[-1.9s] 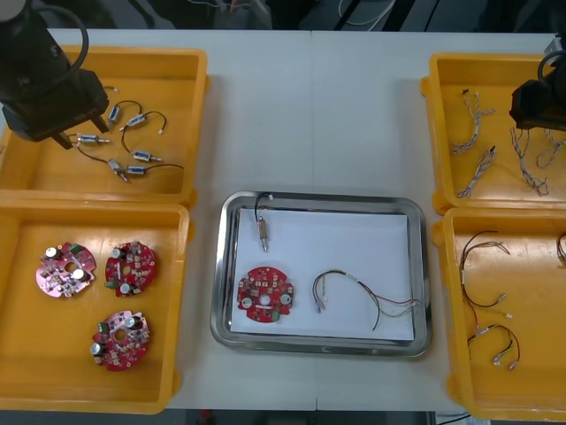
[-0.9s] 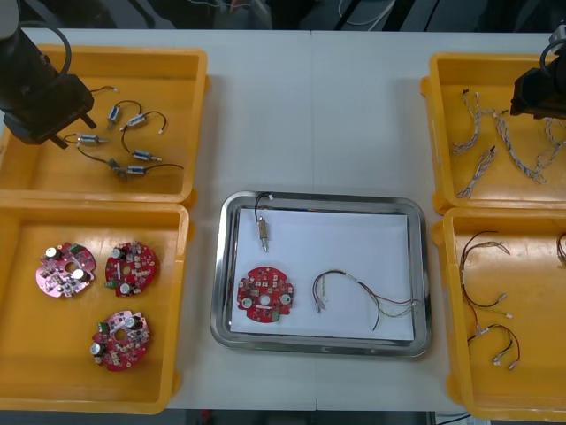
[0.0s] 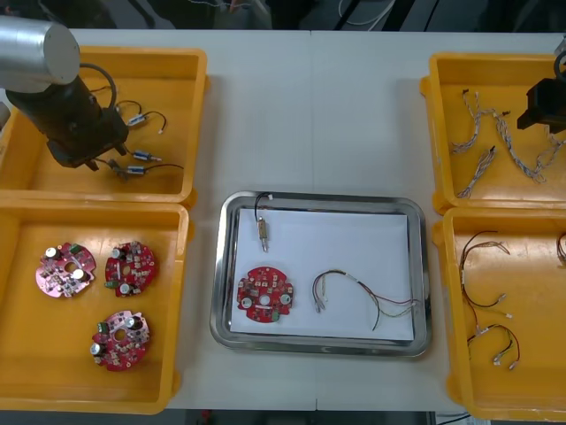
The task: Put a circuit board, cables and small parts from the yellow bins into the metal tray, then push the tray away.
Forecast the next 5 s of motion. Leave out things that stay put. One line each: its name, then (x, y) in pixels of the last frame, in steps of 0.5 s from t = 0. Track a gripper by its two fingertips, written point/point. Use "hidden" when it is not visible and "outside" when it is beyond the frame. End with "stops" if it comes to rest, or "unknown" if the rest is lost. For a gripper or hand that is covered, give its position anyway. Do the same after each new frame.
small silver solenoid with black lead: (112, 165) (112, 165) (112, 165) (114, 166) (108, 160) (93, 140) (98, 129) (116, 125) (138, 127) (160, 128) (173, 129)
white twisted cable: (516, 152) (516, 152) (516, 152) (516, 152) (516, 152) (516, 152) (516, 153) (520, 157) (532, 136) (543, 115) (539, 104)
robot's left gripper: (124, 156)/(100, 169) (128, 163)/(104, 176) (122, 168)/(116, 171) (124, 168)/(118, 172) (115, 162)/(108, 165) (101, 140)/(93, 143) (103, 128)/(94, 130) (122, 125)/(113, 127) (148, 125)/(139, 127) (180, 128)/(171, 129) (180, 128)/(171, 129)
robot's right gripper: (518, 129)/(546, 133) (527, 122)/(556, 124) (526, 130)/(555, 127) (502, 151)/(528, 149) (497, 159)/(523, 156) (500, 159)/(516, 157) (507, 155)/(507, 155) (509, 164)/(509, 164) (530, 155)/(530, 155) (564, 128)/(564, 128) (542, 110)/(543, 110)

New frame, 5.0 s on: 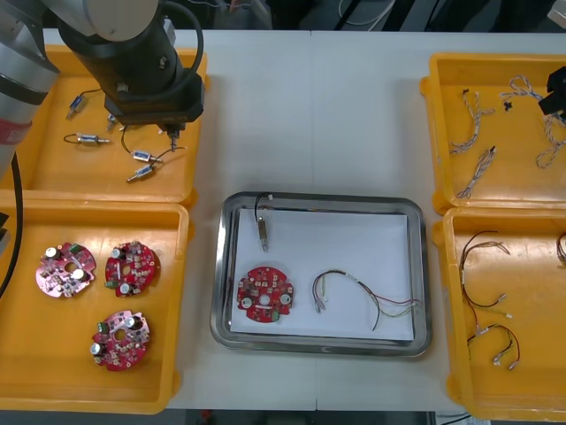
white twisted cable: (539, 104) (518, 110) (467, 143) (416, 197) (371, 214) (362, 229) (356, 231) stops
robot's right gripper: (542, 110)/(543, 110) (522, 114)/(522, 114) (473, 146)/(473, 146) (424, 203)/(424, 202) (363, 219)/(363, 219) (360, 231)/(360, 231) (355, 243)/(358, 229) (359, 252)/(363, 225) (367, 256)/(368, 227) (384, 225)/(389, 195) (437, 168)/(454, 141)

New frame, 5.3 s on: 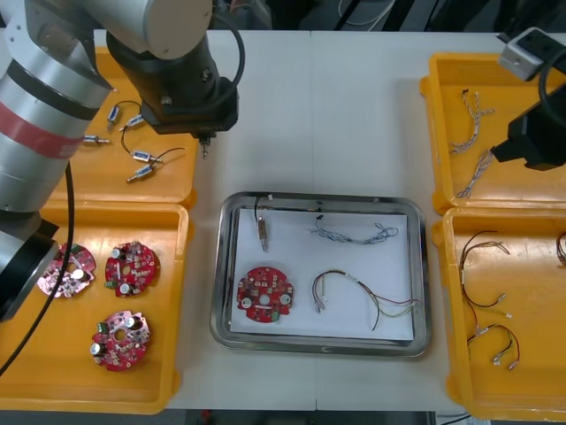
small silver solenoid with black lead: (203, 136) (259, 156) (271, 190) (282, 225) (288, 231) stops
robot's left gripper: (210, 135)/(201, 136) (266, 154)/(257, 156) (284, 194)/(276, 194) (291, 223)/(283, 224) (298, 234)/(290, 235) (308, 234)/(283, 236) (305, 230)/(277, 232) (278, 217)/(248, 221) (226, 187)/(194, 194) (167, 172)/(132, 179) (124, 165)/(88, 172)
robot's right gripper: (494, 156)/(521, 136) outside outside outside outside outside outside (564, 234)/outside (505, 261)/(530, 236) (418, 298)/(427, 263) (357, 313)/(361, 278)

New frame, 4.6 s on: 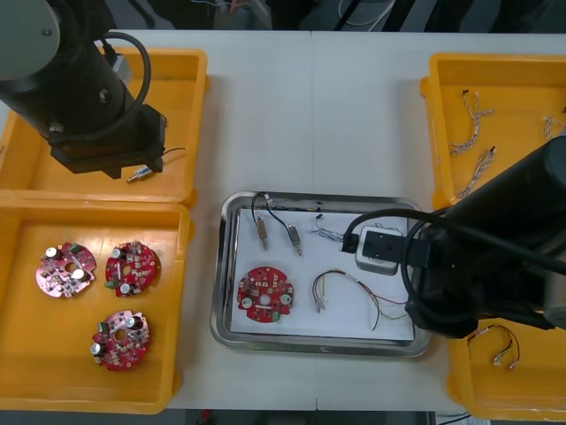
small silver solenoid with black lead: (290, 233) (290, 233) (290, 233) (290, 233) (290, 233) (290, 233) (290, 233) (290, 232) (290, 226) (289, 218) (288, 197)
white twisted cable: (356, 233) (356, 233) (356, 233) (356, 233) (356, 233) (356, 233) (356, 233) (355, 232) (354, 228) (353, 221) (351, 199)
metal tray: (321, 274) (321, 274) (321, 274) (321, 274) (321, 274) (321, 274) (321, 274) (321, 273) (319, 267) (317, 258) (317, 234)
round red circuit board: (265, 294) (265, 294) (265, 294) (265, 294) (265, 294) (265, 294) (265, 294) (265, 293) (264, 288) (263, 279) (263, 255)
multicoloured wire harness: (361, 297) (361, 297) (361, 297) (361, 297) (361, 297) (361, 297) (361, 297) (360, 296) (359, 291) (357, 282) (356, 257)
small silver solenoid with black lead: (261, 226) (261, 226) (261, 226) (261, 226) (261, 226) (261, 226) (261, 226) (261, 225) (260, 219) (260, 211) (259, 190)
robot's left gripper: (157, 170)/(121, 176) (116, 172)/(80, 179) (83, 198)/(47, 203) (62, 221)/(26, 225) (42, 234)/(5, 234) (35, 229)/outside stops
robot's right gripper: (408, 306)/(414, 270) (343, 318)/(347, 284) (334, 348)/(334, 314) (325, 351)/(325, 318) (327, 362)/(329, 329) (322, 365)/(324, 332) (320, 362)/(322, 330) (319, 362)/(321, 331) (320, 347)/(320, 336) (314, 337)/(314, 327) (317, 319)/(317, 309)

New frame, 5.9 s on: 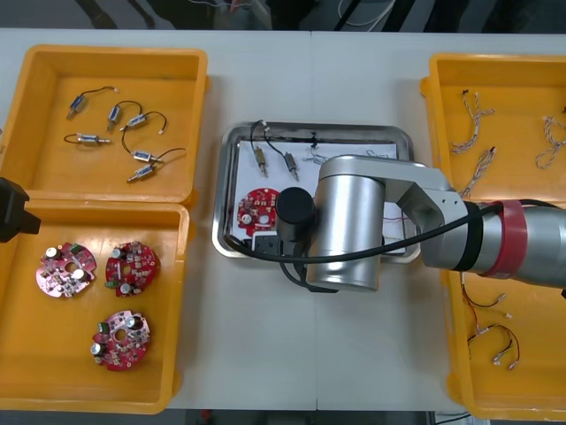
small silver solenoid with black lead: (287, 158) (286, 139) (286, 120) (289, 103) (295, 87) (294, 76) (294, 70) stops
white twisted cable: (348, 159) (347, 140) (345, 121) (347, 104) (352, 88) (352, 77) (351, 71) (349, 70) (349, 70) hidden (349, 70)
metal tray: (316, 191) (315, 170) (314, 149) (317, 131) (322, 114) (322, 101) (320, 94) stops
round red circuit board: (263, 212) (263, 191) (263, 170) (267, 151) (273, 134) (274, 122) (273, 116) stops
multicoloured wire harness: (355, 213) (353, 192) (352, 171) (354, 153) (358, 136) (357, 123) (355, 117) (354, 117) (354, 117) hidden (354, 117)
small silver solenoid with black lead: (258, 152) (258, 133) (258, 115) (263, 98) (269, 82) (269, 70) (268, 64) stops
robot's right gripper: (315, 263)/(315, 254) (315, 233)/(316, 225) (317, 210)/(317, 203) (312, 197)/(312, 190) (321, 174)/(321, 167) (321, 160)/(321, 153) (319, 151)/(319, 145) (316, 158)/(318, 136) (322, 160)/(325, 133) (320, 177)/(323, 147) (368, 200)/(378, 169)

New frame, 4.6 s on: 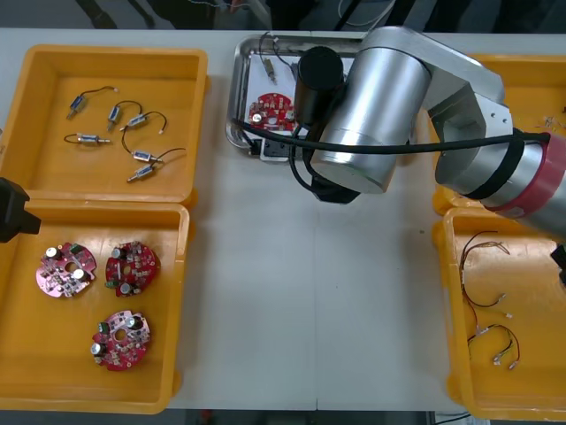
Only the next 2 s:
robot's right gripper: (326, 183)/(330, 153) (374, 192)/(387, 162) (440, 183)/(467, 164) (551, 216)/outside outside

